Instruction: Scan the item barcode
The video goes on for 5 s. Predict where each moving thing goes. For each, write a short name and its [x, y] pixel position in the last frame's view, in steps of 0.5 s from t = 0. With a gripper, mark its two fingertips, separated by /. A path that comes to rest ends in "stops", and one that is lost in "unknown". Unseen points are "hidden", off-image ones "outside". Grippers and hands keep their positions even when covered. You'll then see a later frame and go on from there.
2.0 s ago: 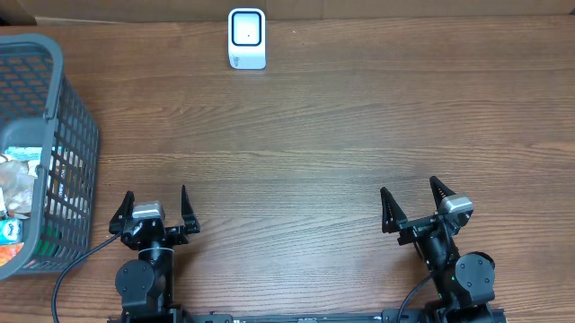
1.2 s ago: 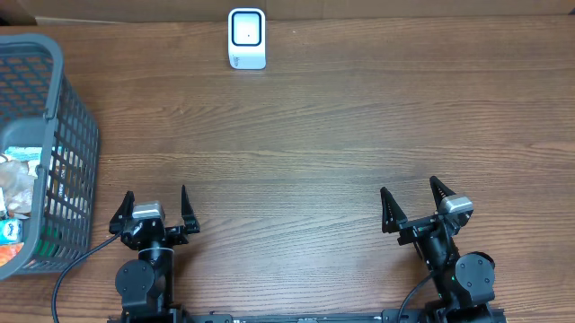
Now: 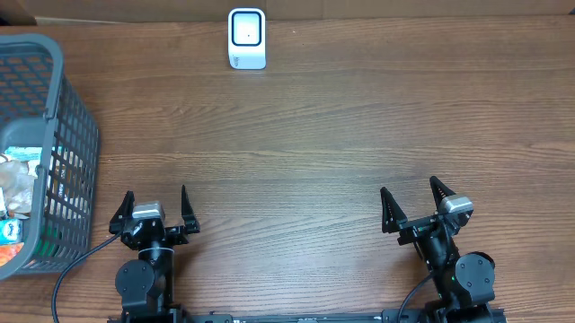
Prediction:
robot's left gripper: [133, 193]/[182, 187] [132, 193]/[182, 187] [123, 197]/[173, 187] [100, 177]/[155, 165] [92, 120]/[155, 117] [97, 89]/[159, 85] outside/[29, 73] outside outside outside/[11, 144] [10, 185]/[31, 159]

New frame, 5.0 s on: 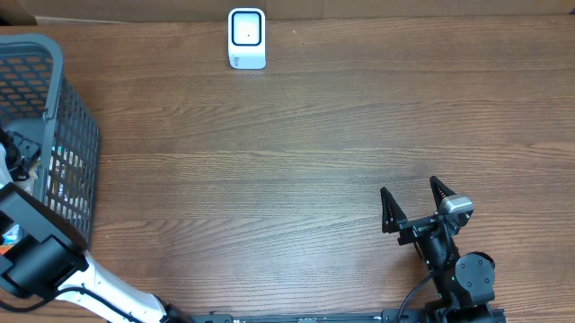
beige and brown snack pouch: [22, 185] [27, 182] [10, 140] [26, 104] [139, 107] [190, 159] [211, 167] stops
light teal wrapped packet: [33, 156] [43, 144] [41, 147] [40, 148] hidden [40, 148] stops
robot's left gripper: [10, 185]/[31, 159] [33, 174]/[33, 173] outside outside [131, 94]/[131, 94] [180, 134]/[183, 133] [156, 106]/[195, 100] outside outside/[12, 125] [34, 152]/[60, 130] [43, 156]/[64, 140]

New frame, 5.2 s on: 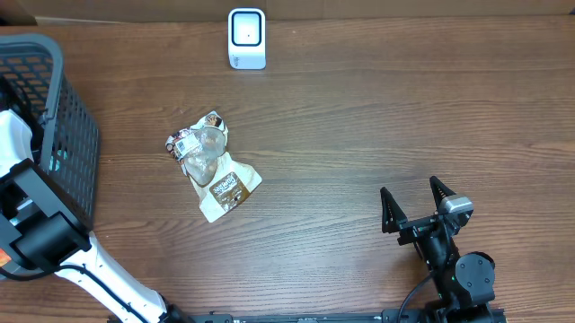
beige and brown snack pouch: [211, 167] [211, 167] [211, 167] [211, 167] [209, 167] [203, 169] [199, 172] stops
light teal wrapped packet: [40, 148] [40, 151] hidden [165, 86] [243, 145] [250, 163] [248, 168] stops
robot's left gripper: [50, 151]/[51, 150] [34, 140]/[34, 140] [18, 81]/[18, 80] [197, 101]/[198, 100] [249, 137]/[249, 136] [249, 165]/[249, 165] [234, 157]/[264, 154] [195, 82]/[231, 73] [17, 136]/[49, 101] outside/[2, 177] [22, 251]/[39, 206]

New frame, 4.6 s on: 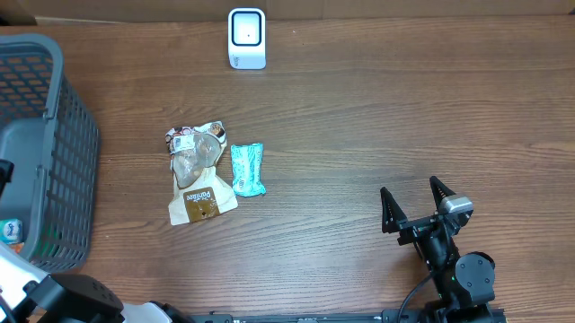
jar with green lid: [49, 240] [49, 240] [49, 240] [52, 230] [60, 214] [66, 211] [70, 211] [54, 195] [12, 154] [96, 103] [195, 111]
small orange pack: [9, 254] hidden hidden hidden hidden hidden hidden hidden [26, 254] hidden hidden
robot's left gripper: outside/[6, 182] [25, 253]/[43, 208] [28, 261]/[46, 219] [23, 247]/[42, 207] [28, 218]/[58, 180] [30, 219]/[61, 179] [47, 223]/[76, 186] [56, 216]/[74, 192] outside [10, 90]/[40, 63] [214, 98]/[247, 91]

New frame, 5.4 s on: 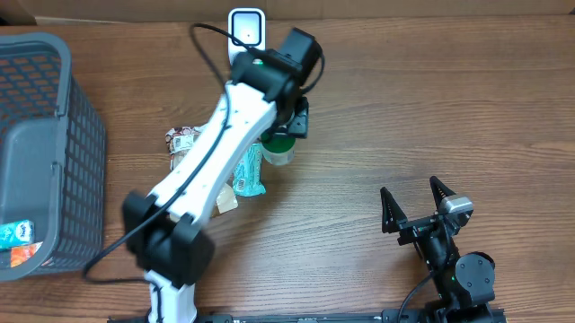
jar with green lid: [279, 148] [287, 158] stops
small orange pack: [26, 254] [26, 254] hidden hidden [26, 254] hidden hidden [16, 165] [137, 106] [263, 90] [321, 147]
small teal tissue pack: [15, 233] [15, 233] hidden hidden [15, 233] hidden hidden [18, 217] stops
robot's left gripper: [265, 129]/[294, 130] [273, 145]/[307, 145] [247, 107]/[294, 101] outside/[36, 95] outside/[16, 191] [22, 253]/[38, 220] [37, 247]/[37, 247] [19, 189]/[19, 188] [116, 78]/[116, 78] [293, 102]/[294, 102] [329, 136]/[329, 136]

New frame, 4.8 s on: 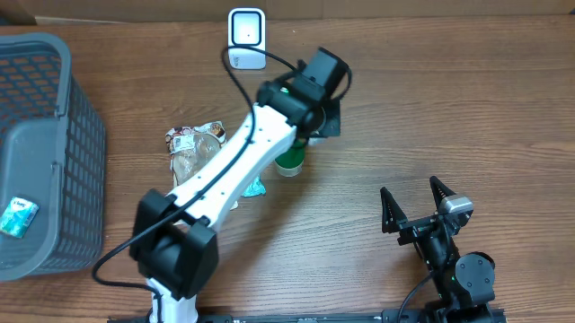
small orange pack: [314, 135] [332, 166] stops
robot's left gripper: [322, 124]/[322, 124] [310, 147]/[335, 148] [153, 72]/[181, 57] outside/[6, 115] outside/[17, 173] [13, 208]/[33, 193] [14, 225]/[21, 218] [27, 214]/[28, 214] [64, 57]/[64, 57] [286, 84]/[286, 84] [351, 128]/[352, 128]

